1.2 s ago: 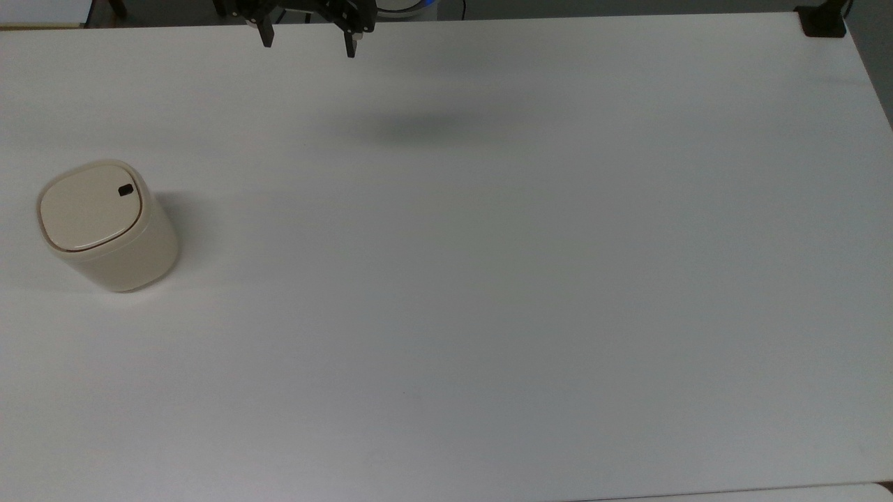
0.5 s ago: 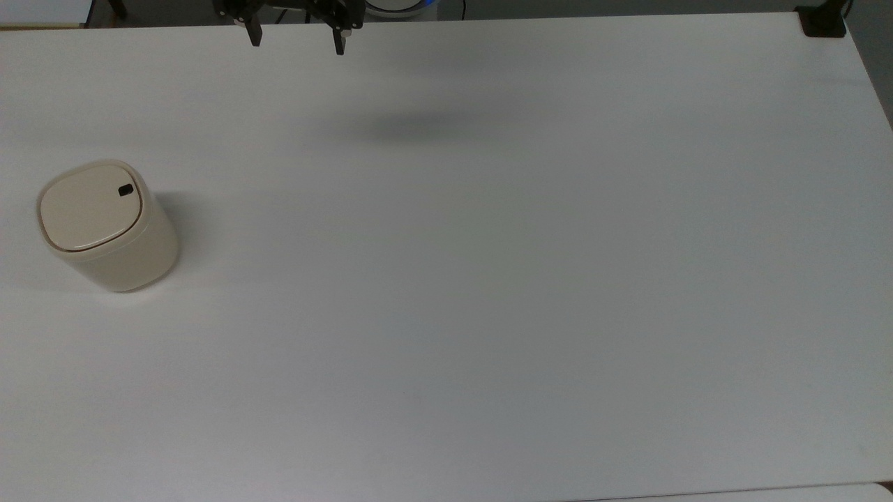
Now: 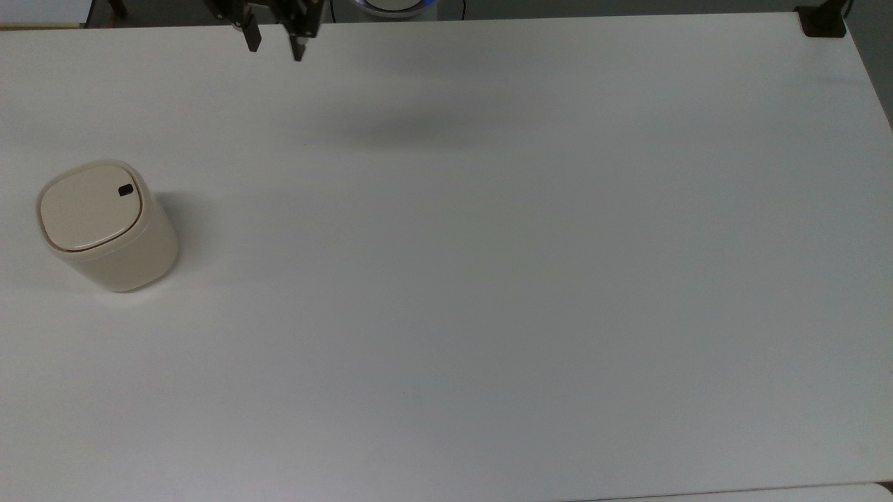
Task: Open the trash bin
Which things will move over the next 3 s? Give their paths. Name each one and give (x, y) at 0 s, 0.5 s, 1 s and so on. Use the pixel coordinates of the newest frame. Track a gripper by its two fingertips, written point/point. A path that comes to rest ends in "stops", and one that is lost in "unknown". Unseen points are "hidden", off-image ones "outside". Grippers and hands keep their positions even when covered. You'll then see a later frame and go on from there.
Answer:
cream trash bin lid: (89, 208) (89, 208) (89, 208) (89, 208) (80, 206) (46, 202) (31, 201)
gripper: (256, 46)/(301, 55) (176, 115)/(177, 115) (77, 169)/(77, 169) (99, 191)/(99, 192) (94, 193)/(94, 193) (176, 136)/(178, 137) (288, 68)/(350, 72)

